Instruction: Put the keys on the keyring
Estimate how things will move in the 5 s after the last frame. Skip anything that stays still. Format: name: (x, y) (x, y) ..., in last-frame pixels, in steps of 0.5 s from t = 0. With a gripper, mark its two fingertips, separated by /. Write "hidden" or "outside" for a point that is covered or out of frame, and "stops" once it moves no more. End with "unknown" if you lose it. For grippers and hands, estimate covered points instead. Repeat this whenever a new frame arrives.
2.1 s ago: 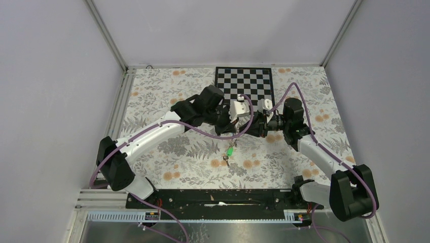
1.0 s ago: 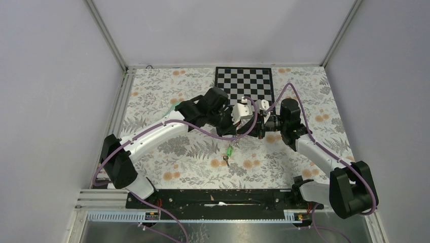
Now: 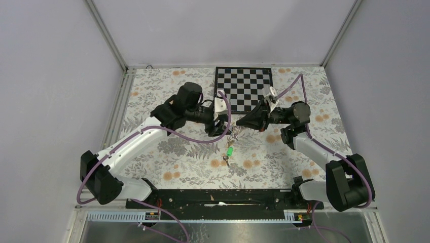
large metal keyring with tagged keys: (234, 133) (235, 133) (235, 132) (236, 132) (235, 134) (234, 135) (232, 134) (231, 137) (230, 139) (223, 137) (221, 136)
robot's left gripper: (231, 121)/(231, 132) (234, 121)/(235, 130) (235, 128)/(236, 130) (234, 131)/(234, 132) (230, 130)/(231, 131) (233, 128)/(233, 129) (232, 128)/(232, 129) (236, 133)/(237, 134) (218, 136)/(219, 136) (206, 134)/(207, 135) (200, 131)/(201, 135)
robot's right gripper: (236, 122)/(236, 122) (236, 119)/(236, 119) (236, 118)/(236, 118) (236, 120)/(236, 120) (237, 126)/(237, 126) (237, 127)/(237, 127) (245, 129)/(246, 120) (253, 123)/(259, 114) (255, 122)/(261, 113) (255, 122)/(262, 113) (255, 127)/(262, 116)

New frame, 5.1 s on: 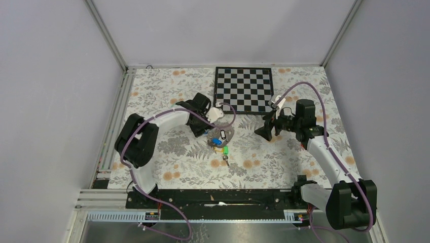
robot's left gripper: (196, 126)/(200, 135) (190, 109)/(198, 122) (199, 116)/(206, 127) (211, 111)/(219, 119) (225, 116)/(230, 121) (213, 123)/(218, 125) (217, 127)/(221, 128) (221, 129)/(225, 128) (220, 125)/(226, 126) (217, 124)/(221, 128) (220, 128)/(223, 133)
robot's right gripper: (255, 131)/(263, 118) (242, 143)/(247, 127) (236, 137)/(242, 121) (245, 141)/(252, 126) (253, 139)/(262, 125) (254, 140)/(262, 126) (254, 141)/(262, 127) stops

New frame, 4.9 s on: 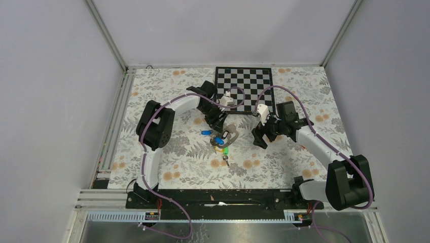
large metal keyring with tagged keys: (224, 136) (224, 137) (223, 138) (223, 139) (223, 139) (223, 139) (223, 139) (223, 139) (224, 138) (224, 133) (233, 132)
robot's left gripper: (219, 128)/(222, 133) (221, 128)/(224, 133) (223, 129)/(224, 131) (219, 132)/(221, 134) (219, 128)/(221, 131) (219, 128)/(221, 132) (219, 130)/(220, 133) (219, 132)/(220, 132) (220, 132)/(220, 132) (225, 126)/(225, 126) (231, 117)/(231, 117)
robot's right gripper: (254, 143)/(263, 130) (254, 143)/(263, 130) (254, 143)/(263, 130) (254, 144)/(263, 131) (254, 145)/(263, 132) (254, 147)/(263, 134) (254, 147)/(263, 134) (254, 146)/(263, 134) (254, 146)/(262, 133) (247, 136)/(254, 123) (239, 124)/(243, 110)

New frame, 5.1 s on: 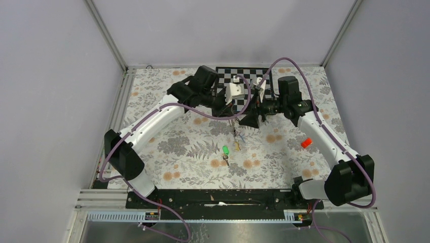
large metal keyring with tagged keys: (235, 132) (236, 130) (239, 130) (239, 129) (239, 128) (238, 127) (240, 129) (243, 130) (250, 131) (258, 131) (260, 133)
robot's left gripper: (234, 115)/(234, 116) (237, 118)/(237, 118) (239, 117)/(239, 117) (238, 115)/(238, 116) (239, 115)/(239, 115) (237, 114)/(237, 116) (234, 114)/(233, 121) (229, 124)/(228, 132) (220, 139)/(220, 145) (224, 148)/(227, 152) (226, 152)/(229, 155)
robot's right gripper: (239, 123)/(242, 111) (239, 120)/(239, 114) (238, 120)/(239, 115) (238, 119)/(238, 118) (237, 118)/(237, 117) (237, 118)/(237, 118) (241, 119)/(241, 119) (246, 120)/(246, 120) (259, 122)/(259, 122) (266, 122)/(266, 122) (266, 122)/(266, 122)

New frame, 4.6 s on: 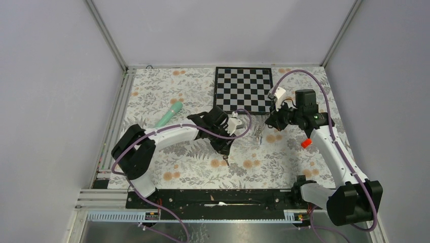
large metal keyring with tagged keys: (260, 131) (260, 133) (260, 133) (260, 133) (260, 133) (257, 134) (249, 135) (246, 134) stops
key with green tag: (226, 156) (226, 156) (226, 156) (226, 156) (227, 155) (231, 151) (235, 135) (240, 133) (242, 135) (243, 132) (244, 131)
robot's left gripper: (226, 151)/(228, 154) (226, 152)/(229, 155) (226, 152)/(229, 155) (226, 153)/(228, 155) (227, 154)/(227, 154) (231, 146)/(231, 146) (235, 134)/(235, 134) (243, 130)/(243, 130) (243, 129)/(243, 129) (243, 126)/(243, 126) (243, 124)/(243, 124)
robot's right gripper: (266, 122)/(266, 122) (266, 123)/(266, 123) (266, 123)/(266, 123) (265, 123)/(265, 123) (265, 124)/(265, 124) (261, 126)/(261, 126) (251, 127)/(251, 127) (245, 127)/(245, 127) stops

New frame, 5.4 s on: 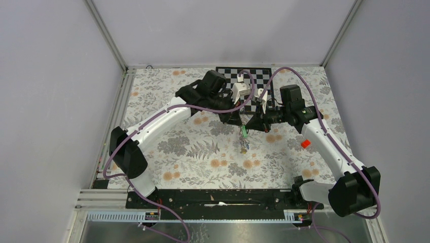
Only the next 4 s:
robot's left gripper: (242, 124)/(242, 124) (241, 126)/(241, 126) (242, 125)/(242, 125) (243, 125)/(243, 125) (245, 127)/(245, 127) (245, 127)/(245, 127) (246, 130)/(246, 131) (242, 128)/(243, 132) (236, 116)/(236, 128)

